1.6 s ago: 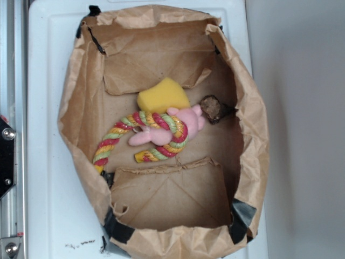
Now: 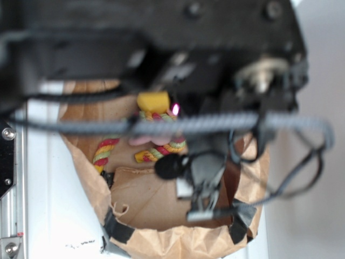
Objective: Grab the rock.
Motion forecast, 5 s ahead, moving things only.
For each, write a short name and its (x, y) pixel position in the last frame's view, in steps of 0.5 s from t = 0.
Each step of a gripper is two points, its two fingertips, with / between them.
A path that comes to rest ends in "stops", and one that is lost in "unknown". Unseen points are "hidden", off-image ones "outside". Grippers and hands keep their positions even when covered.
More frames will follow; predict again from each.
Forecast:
black robot gripper: (197, 170)/(197, 84) (202, 159)/(199, 79) (208, 147)/(201, 75) (210, 143)/(203, 74) (210, 142)/(203, 77) (204, 144)/(196, 81) (194, 148)/(184, 87) (218, 140)/(207, 83) (237, 132)/(224, 78) (234, 135)/(222, 82) (231, 132)/(220, 90)

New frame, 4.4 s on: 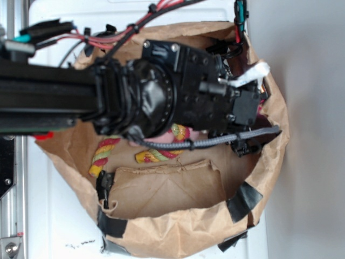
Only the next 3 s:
pink plush bunny: (170, 127) (170, 127) (170, 127) (160, 133) (147, 137) stops
multicolored twisted rope: (141, 141) (141, 141) (141, 141) (136, 142) (128, 143) stops
black robot gripper: (235, 136)/(222, 81) (231, 133)/(221, 88) (227, 123)/(221, 100) (203, 126)/(197, 103) (180, 125)/(174, 99) (167, 115)/(162, 86) (159, 108)/(155, 78)

